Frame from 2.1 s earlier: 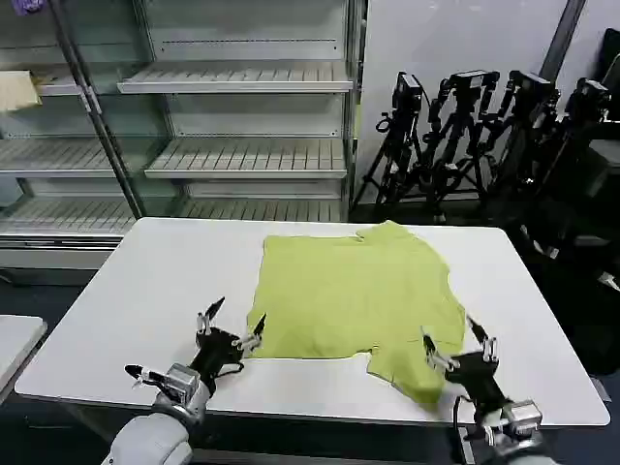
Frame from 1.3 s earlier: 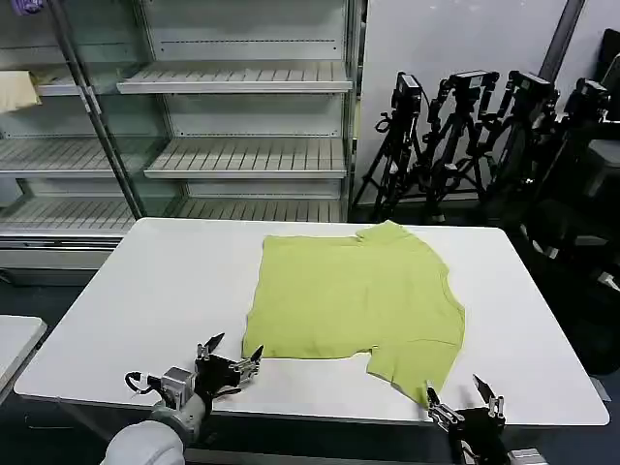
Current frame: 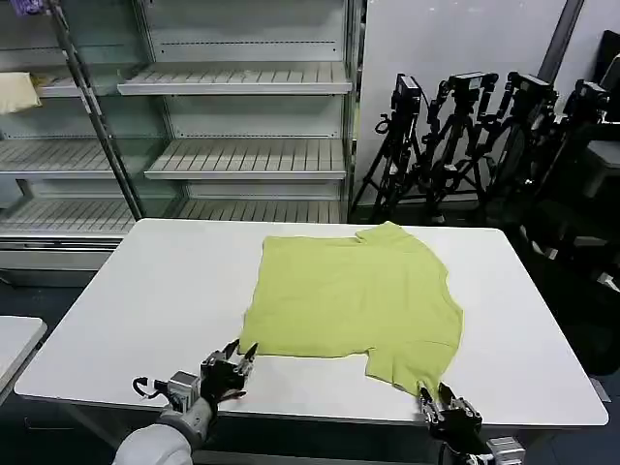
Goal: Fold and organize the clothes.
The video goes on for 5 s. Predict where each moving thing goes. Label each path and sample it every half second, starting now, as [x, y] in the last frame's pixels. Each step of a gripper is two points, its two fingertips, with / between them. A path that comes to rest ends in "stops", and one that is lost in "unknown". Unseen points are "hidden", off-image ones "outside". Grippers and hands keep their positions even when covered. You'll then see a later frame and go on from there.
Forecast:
lime green T-shirt: [357, 303] [356, 303] [354, 291] [351, 279] [351, 276] [351, 276] [351, 276] [351, 276] [351, 276] [348, 279] [334, 300]
robot's left gripper: [246, 347]/[247, 347] [251, 344]/[252, 345] [256, 305]/[257, 305] [259, 286]/[260, 286] [259, 281]/[260, 281] [246, 276]/[274, 282] [232, 272]/[261, 278] [234, 285]/[264, 292] [246, 298]/[247, 298] [246, 302]/[246, 302] [229, 324]/[230, 325]
robot's right gripper: [427, 388]/[427, 388] [427, 366]/[427, 366] [426, 305]/[426, 305] [422, 285]/[422, 285] [417, 277]/[417, 277] [402, 280]/[432, 274] [419, 279]/[451, 274] [426, 309]/[457, 306] [443, 319]/[443, 319] [444, 324]/[444, 324] [440, 344]/[440, 344]

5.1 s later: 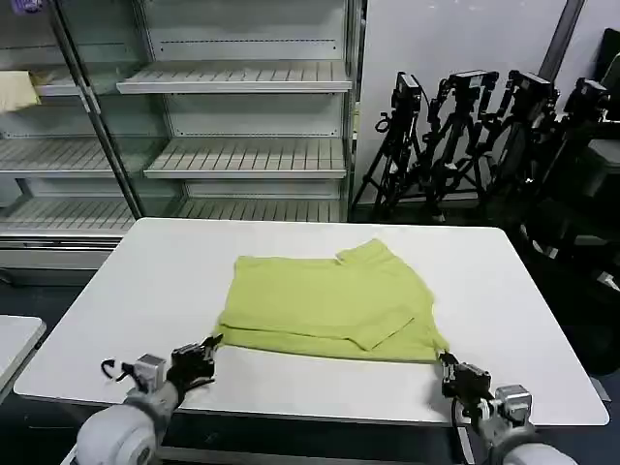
lime green T-shirt: [331, 305] [316, 323] [321, 325] [327, 328] [329, 329] [329, 329] [329, 329] [325, 327] [321, 326] [320, 331] [320, 338]
robot's left gripper: [222, 331]/[222, 332] [178, 348]/[212, 356] [178, 327]/[215, 337] [198, 281]/[231, 290] [207, 267]/[236, 274] [210, 273]/[238, 279] [227, 279]/[228, 279] [230, 282]/[230, 283] [227, 278]/[228, 278] [227, 280]/[227, 280] [227, 298]/[228, 298]
robot's right gripper: [438, 349]/[438, 349] [420, 369]/[456, 360] [424, 347]/[463, 338] [406, 271]/[440, 267] [379, 244]/[408, 240] [367, 247]/[394, 243] [376, 252]/[376, 252] [371, 255]/[371, 255] [369, 252]/[369, 252] [381, 263]/[381, 263] [391, 282]/[391, 282]

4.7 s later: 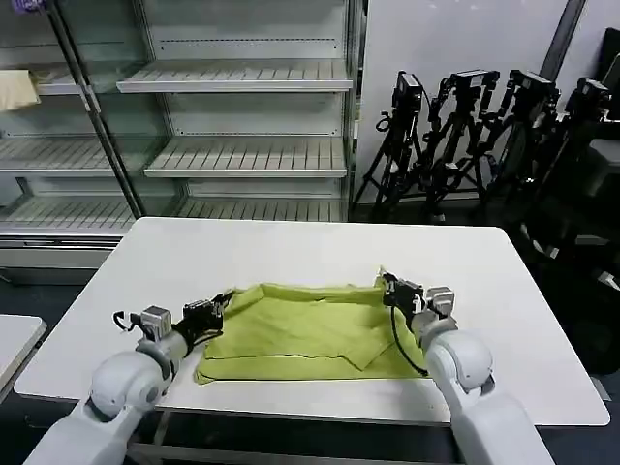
lime green T-shirt: [320, 333] [321, 341] [324, 341] [324, 342] [325, 343] [325, 343] [325, 343] [325, 343] [316, 343] [263, 342] [225, 337]
robot's left gripper: [230, 288]/[231, 288] [225, 304]/[226, 304] [224, 308]/[224, 308] [222, 309]/[222, 309] [206, 313]/[237, 323] [199, 305]/[233, 313] [194, 326]/[228, 329] [220, 337]/[221, 337] [225, 336]/[226, 336] [164, 323]/[165, 323] [129, 283]/[130, 284]
robot's right gripper: [382, 271]/[382, 271] [394, 286]/[394, 286] [395, 295]/[395, 295] [404, 294]/[404, 294] [386, 302]/[418, 296] [401, 301]/[434, 294] [420, 302]/[456, 296] [430, 304]/[467, 298] [430, 303]/[467, 298] [435, 298]/[473, 293] [434, 299]/[471, 294]

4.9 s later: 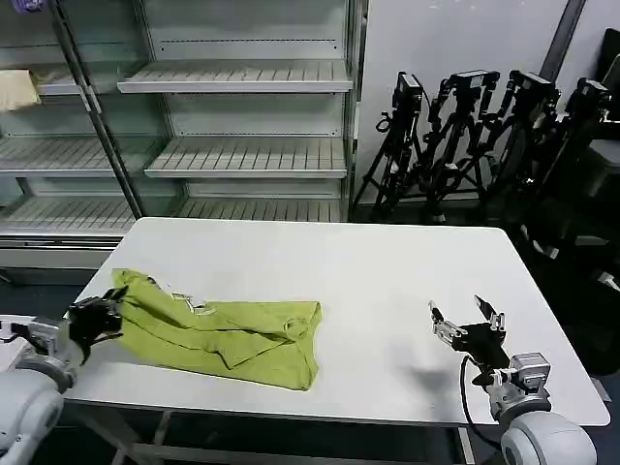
lime green T-shirt: [219, 336] [247, 341] [253, 342] [259, 343] [259, 344] [259, 344] [259, 344] [258, 344] [240, 339] [162, 312] [113, 302]
robot's left gripper: [118, 287]/[119, 287] [206, 291]/[206, 291] [265, 301]/[266, 302] [267, 291]/[299, 310] [225, 270]/[260, 283] [200, 305]/[233, 310] [214, 318]/[218, 318] [219, 324]/[219, 325] [216, 319]/[217, 319] [108, 271]/[109, 272] [101, 262]/[101, 262]
robot's right gripper: [434, 299]/[471, 293] [437, 298]/[475, 292] [444, 299]/[483, 293] [441, 297]/[480, 291] [435, 296]/[474, 289] [436, 294]/[475, 287] [438, 291]/[477, 284] [435, 288]/[473, 281] [430, 287]/[469, 279] [424, 282]/[463, 274] [424, 286]/[463, 278]

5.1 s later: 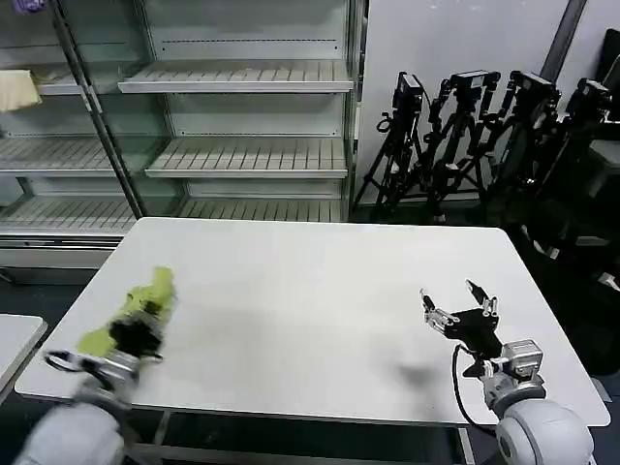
lime green T-shirt: [129, 314] [195, 330] [222, 317] [235, 323] [248, 329] [256, 332] [256, 332] [257, 332] [264, 332] [282, 335] [286, 336]
robot's left gripper: [127, 278]/[128, 279] [229, 308]/[229, 309] [263, 298]/[264, 298] [265, 283]/[303, 290] [196, 240]/[233, 249] [159, 248]/[197, 261] [149, 252]/[187, 266] [140, 257]/[178, 270] [141, 259]/[179, 273] [147, 255]/[184, 269] [142, 251]/[180, 265]
robot's right gripper: [425, 287]/[463, 278] [431, 286]/[470, 277] [436, 282]/[476, 273] [435, 277]/[475, 269] [425, 269]/[464, 262] [411, 268]/[448, 261] [333, 298]/[367, 283] [301, 336]/[331, 318] [309, 339]/[338, 322] [332, 337]/[362, 321] [364, 300]/[397, 287]

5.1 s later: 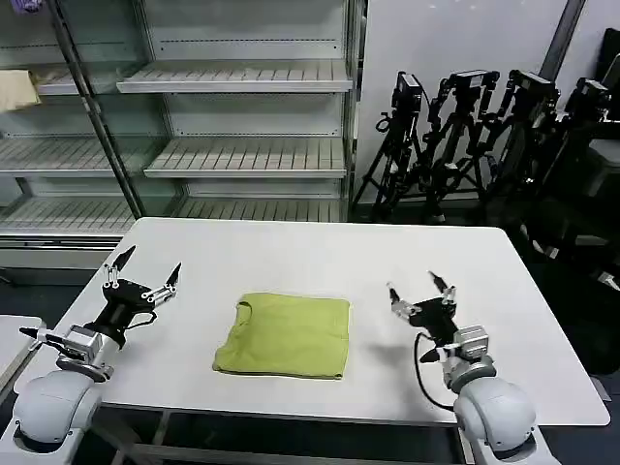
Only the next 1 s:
robot's right gripper: [378, 289]/[412, 278] [407, 269]/[443, 260] [426, 262]/[463, 254]

